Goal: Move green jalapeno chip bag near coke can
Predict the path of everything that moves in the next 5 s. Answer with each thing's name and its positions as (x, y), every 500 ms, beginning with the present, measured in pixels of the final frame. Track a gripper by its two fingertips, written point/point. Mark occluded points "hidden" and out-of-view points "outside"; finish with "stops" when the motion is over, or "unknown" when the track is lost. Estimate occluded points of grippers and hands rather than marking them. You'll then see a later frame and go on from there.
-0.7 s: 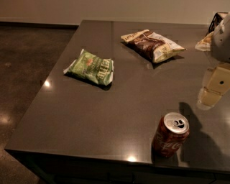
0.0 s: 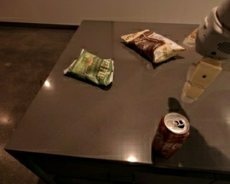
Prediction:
green jalapeno chip bag: (92, 68) (92, 68) (92, 68) (92, 68) (92, 68) (92, 68) (92, 68) (95, 65) (108, 63) (123, 63) (137, 71)
robot gripper: (186, 101)/(184, 43) (155, 87)/(155, 37) (126, 78)/(135, 36) (111, 77)/(121, 42) (104, 79)/(113, 50) (101, 81)/(108, 58) (97, 83)/(103, 67) (100, 79)/(105, 67) (118, 75)/(119, 64) (137, 75)/(135, 62) (151, 80)/(146, 66)

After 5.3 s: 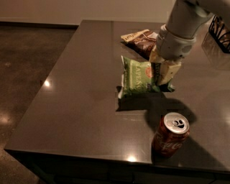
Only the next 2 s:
green jalapeno chip bag: (144, 77) (154, 91) (162, 102) (165, 105) (165, 104)
robot gripper: (160, 84)/(152, 69) (171, 97)/(160, 80) (181, 107)/(168, 88) (184, 108)/(169, 89) (185, 108)/(164, 87)

